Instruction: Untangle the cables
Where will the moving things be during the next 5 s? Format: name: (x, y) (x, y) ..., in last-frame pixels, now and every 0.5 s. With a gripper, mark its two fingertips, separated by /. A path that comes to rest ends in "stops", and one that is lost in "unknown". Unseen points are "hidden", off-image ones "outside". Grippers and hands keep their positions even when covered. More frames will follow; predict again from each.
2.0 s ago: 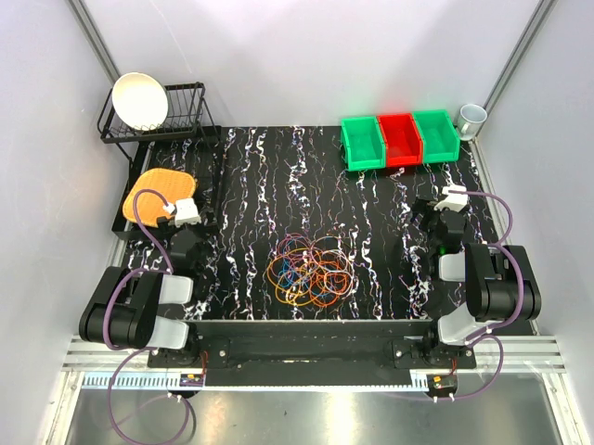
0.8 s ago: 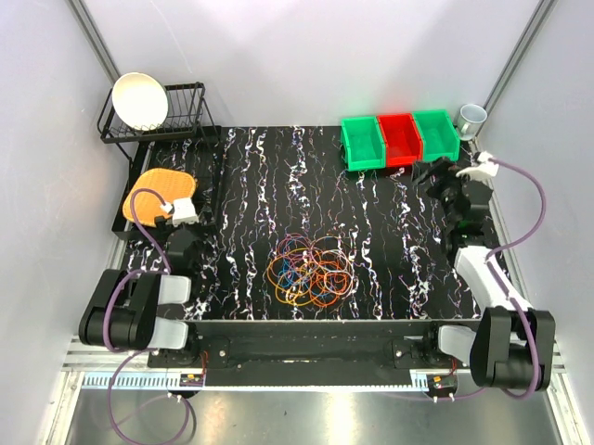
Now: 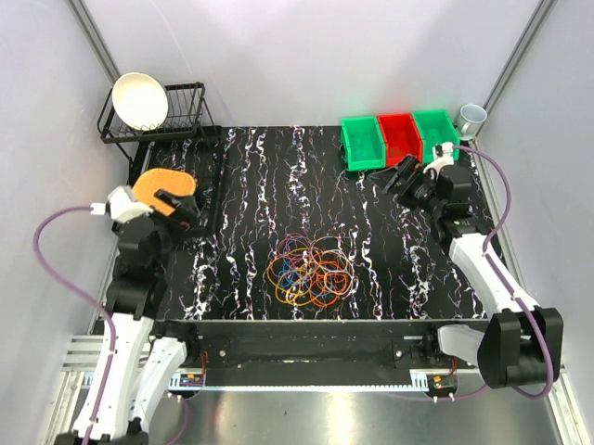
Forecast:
pink cable: (297, 256) (297, 256) (297, 256) (297, 256) (297, 256) (298, 256) (296, 251) (299, 234) (298, 233) (304, 236) (304, 238)
blue cable: (295, 274) (295, 274) (295, 274) (295, 274) (295, 274) (295, 274) (294, 270) (297, 250) stops
left gripper: (197, 218)/(158, 193) (252, 233)/(235, 206) (294, 243)/(280, 242) (294, 246)/(278, 246) (294, 247)/(278, 248) (291, 250)/(285, 250) (290, 238)/(285, 238) (292, 210)/(287, 211) (285, 216)/(281, 217) (293, 219)/(289, 220) (295, 219)/(291, 220)
right gripper: (384, 191)/(369, 176) (366, 210)/(352, 195) (366, 216)/(351, 207) (365, 220)/(351, 214) (363, 222)/(350, 218) (365, 224)/(352, 220) (365, 224)/(351, 220) (364, 224)/(348, 215) (357, 230)/(336, 217) (339, 234)/(319, 223) (334, 233)/(316, 224)

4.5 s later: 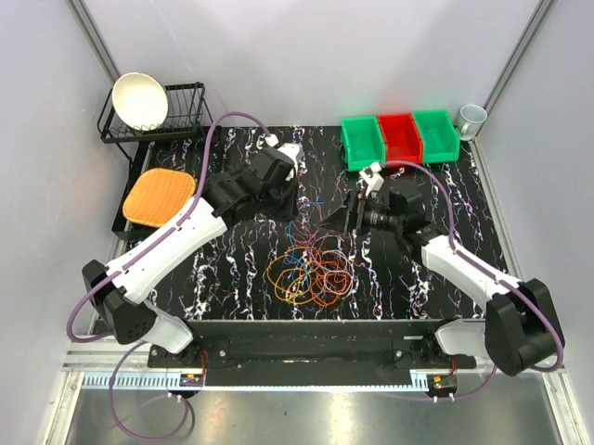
pink cable: (304, 236) (304, 238) (304, 240) (305, 238) (307, 239) (308, 240) (313, 219) (316, 176) (321, 163) (328, 177) (339, 203)
blue cable: (300, 250) (300, 251) (301, 252) (301, 252) (297, 260) (294, 269) stops
left gripper: (293, 219)/(289, 220) (295, 219)/(291, 220) (297, 220)/(293, 220) (299, 220)/(294, 221) (303, 225)/(291, 225) (306, 230)/(288, 230) (294, 245)/(277, 244) (292, 250)/(275, 248) (287, 251)/(270, 250) (280, 249)/(263, 250) (258, 269)/(240, 268)
right gripper: (340, 234)/(319, 223) (334, 233)/(316, 224) (328, 232)/(313, 225) (322, 233)/(311, 227) (318, 231)/(312, 227) (315, 230)/(313, 227) (322, 212)/(321, 210) (328, 174)/(326, 170) (334, 160)/(332, 157) (340, 171)/(339, 168) (351, 197)/(349, 194)

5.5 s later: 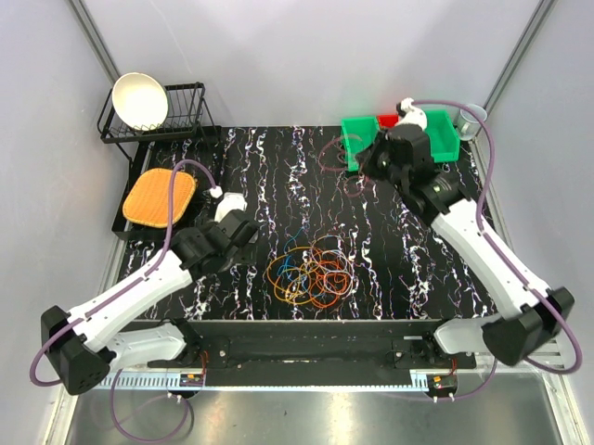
pink cable: (345, 161) (361, 115) (355, 109) (355, 114) (358, 129) (360, 141) stops
left gripper: (251, 263)/(233, 265) (239, 263)/(222, 263) (237, 262)/(220, 262) (232, 262)/(215, 262) (232, 262)/(216, 262) (236, 262)/(219, 262) (248, 264)/(231, 264) (273, 268)/(256, 268) (297, 262)/(280, 262) (316, 265)/(299, 264) (330, 270)/(315, 268)
right gripper: (357, 159)/(355, 156) (373, 111)/(371, 108) (364, 105)/(363, 102) (364, 109)/(362, 106) (368, 122)/(365, 118) (374, 122)/(361, 116) (375, 160)/(359, 152) (372, 199)/(359, 193) (363, 228)/(349, 224) (361, 242)/(347, 238) (361, 245)/(346, 241)

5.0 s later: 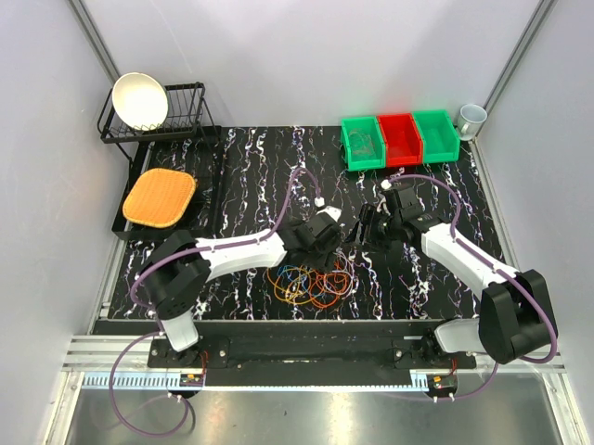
orange cable: (320, 279) (320, 279) (321, 277) (318, 264) (308, 247) (307, 249) (306, 250) (303, 251) (303, 256) (305, 206) (319, 184)
white cable: (330, 265) (330, 265) (334, 263) (334, 245) stops
left gripper: (330, 270)/(315, 268) (331, 270)/(318, 268) (328, 263)/(323, 263) (324, 219)/(319, 220) (297, 221)/(292, 222) (296, 226)/(291, 227) (293, 223)/(289, 224) (287, 217)/(281, 217) (291, 210)/(274, 210) (282, 227)/(264, 226) (277, 241)/(259, 241)
right gripper: (361, 245)/(346, 241) (361, 246)/(347, 242) (361, 248)/(347, 244) (361, 247)/(346, 244) (361, 246)/(344, 240) (350, 257)/(324, 245) (321, 275)/(300, 268) (308, 266)/(292, 258) (304, 258)/(298, 253) (304, 189)/(301, 186) (311, 132)/(308, 127)

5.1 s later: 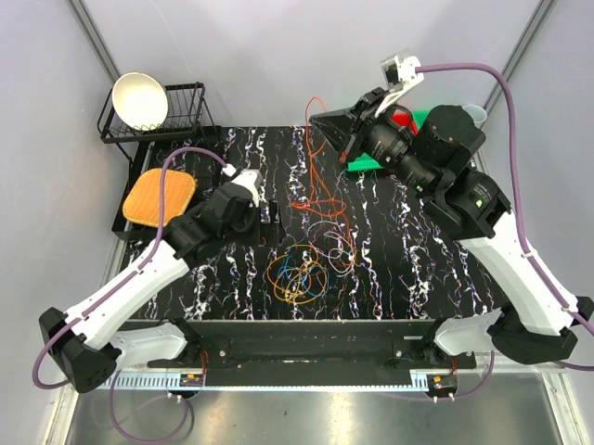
orange cable: (322, 182) (337, 132) (399, 111) (403, 113) (408, 110) (419, 94) (420, 75) (408, 108) (400, 124) (400, 133) (401, 138)
left gripper: (277, 244)/(258, 244) (260, 252)/(242, 251) (244, 263)/(227, 261) (247, 259)/(231, 258) (248, 259)/(231, 258) (245, 259)/(228, 258) (241, 263)/(224, 261) (236, 263)/(220, 262) stops
right gripper: (312, 122)/(309, 118) (344, 79)/(341, 74) (397, 66)/(395, 63) (418, 68)/(417, 65) (426, 66)/(423, 52) (436, 43)/(431, 28) (442, 21)/(438, 6) (422, 54)/(417, 45) (410, 81)/(407, 76) (407, 103)/(404, 99) (405, 116)/(402, 113)

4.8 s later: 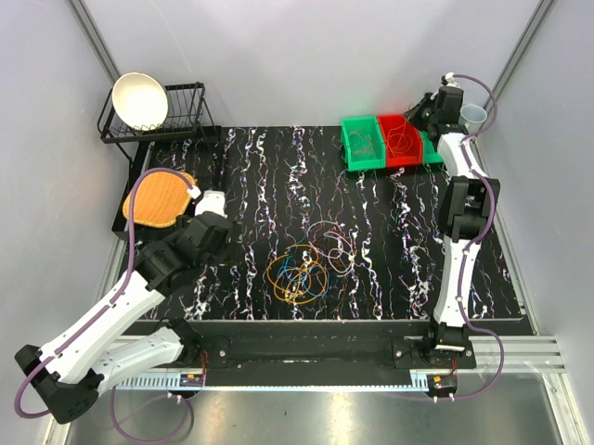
left gripper: (236, 263)/(219, 262) (235, 262)/(218, 262) (235, 262)/(218, 262) (235, 262)/(218, 262) (238, 248)/(222, 250) (267, 237)/(250, 240) (292, 253)/(274, 253) (302, 264)/(284, 264) (307, 263)/(290, 263) (313, 241)/(297, 241) (313, 233)/(303, 232)
right gripper: (406, 117)/(403, 114) (403, 116)/(401, 113) (402, 129)/(399, 127) (400, 126)/(388, 121) (394, 128)/(378, 121) (383, 148)/(365, 139) (369, 202)/(355, 195) (366, 234)/(352, 229) (355, 245)/(340, 240) stops

